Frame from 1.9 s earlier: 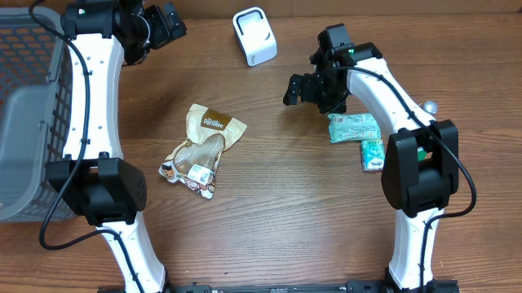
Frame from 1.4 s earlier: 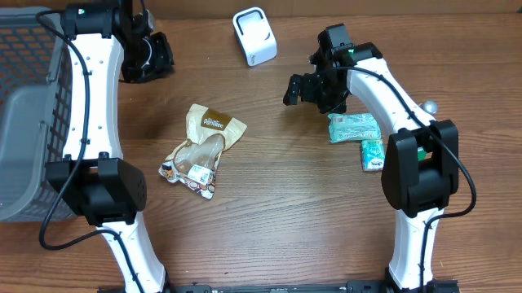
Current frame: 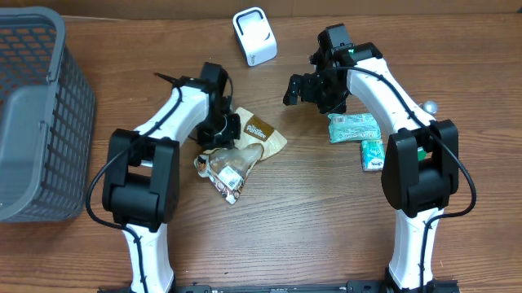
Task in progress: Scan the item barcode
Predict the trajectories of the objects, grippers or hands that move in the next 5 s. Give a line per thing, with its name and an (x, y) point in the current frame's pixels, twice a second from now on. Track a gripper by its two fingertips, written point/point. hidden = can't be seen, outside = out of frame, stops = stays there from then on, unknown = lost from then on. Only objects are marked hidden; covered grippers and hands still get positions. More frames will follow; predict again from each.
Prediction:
beige and brown snack pouch: (241, 153) (241, 153) (241, 153) (241, 153) (241, 151) (238, 151) (234, 153) (237, 151) (239, 150) (249, 139) (269, 135)
robot's left gripper: (231, 145)/(231, 145) (208, 97)/(208, 97) (192, 123)/(192, 123) (215, 168)/(215, 168) (218, 183)/(218, 183) (218, 182)/(218, 182) (217, 183)/(217, 183) (212, 181)/(213, 181) (212, 180)/(212, 180) (212, 182)/(212, 182) (201, 110)/(205, 109)
robot's right gripper: (287, 102)/(320, 108) (287, 103)/(319, 109) (262, 111)/(295, 113) (256, 118)/(288, 118) (251, 132)/(276, 133) (241, 146)/(259, 145) (236, 153)/(248, 151) (242, 150)/(250, 150) (245, 148)/(251, 148) (256, 136)/(261, 137) (290, 113)/(294, 114)

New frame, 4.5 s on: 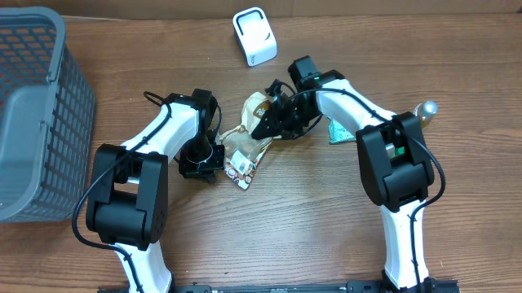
beige and brown snack pouch: (249, 139) (269, 135) (290, 131) (289, 126) (288, 122) (258, 53) hidden hidden (254, 16) (253, 17) (255, 22)
robot's left gripper: (212, 182)/(212, 182) (201, 110)/(205, 109) (143, 93)/(182, 81) stops
robot's right gripper: (256, 136)/(261, 137) (290, 113)/(294, 114) (306, 126)/(309, 127) (306, 126)/(309, 127) (304, 126)/(308, 126) (283, 38)/(288, 35) outside outside (248, 17)/(252, 14) (240, 26)/(245, 24) (248, 13)/(253, 12)

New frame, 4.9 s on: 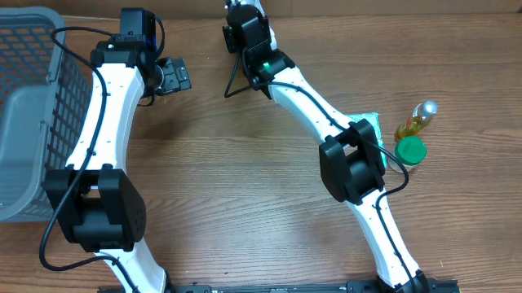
beige and brown snack pouch: (251, 15) (270, 50) (287, 76) (304, 101) (321, 127) stops
robot's right gripper: (242, 16)/(248, 15) (272, 58)/(277, 57) (282, 116)/(290, 115) (317, 128)/(325, 125) (327, 117)/(363, 107) (318, 86)/(354, 83) (318, 86)/(354, 83) (318, 85)/(354, 83) (318, 85)/(354, 83) (352, 30)/(405, 30) (444, 68)/(518, 71)

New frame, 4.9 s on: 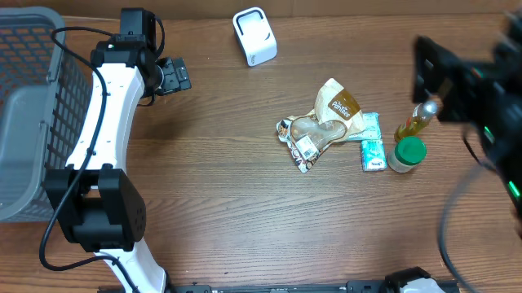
robot's left gripper: (143, 94)/(181, 82) (143, 94)/(181, 82) (143, 94)/(181, 82) (143, 94)/(181, 82) (143, 94)/(181, 82) (143, 94)/(181, 82) (143, 94)/(181, 82) (143, 94)/(181, 82) (140, 90)/(179, 77) (55, 99)/(116, 79) (100, 175)/(151, 159)
robot's right gripper: (430, 52)/(501, 54) (456, 159)/outside (443, 227)/(504, 223) (443, 200)/(500, 191) (397, 166)/(446, 152) (358, 166)/(399, 157) (354, 170)/(393, 163) stops

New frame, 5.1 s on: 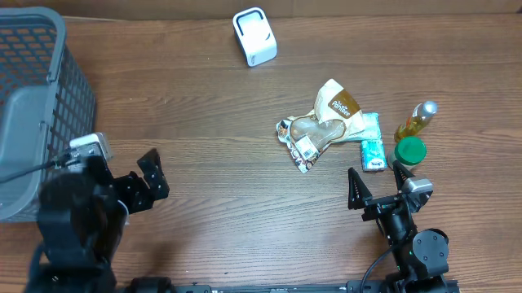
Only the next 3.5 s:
robot's left gripper: (104, 168)/(153, 153) (73, 172)/(132, 168) (87, 163)/(143, 164) (129, 162)/(173, 161) (140, 171)/(183, 171) stops

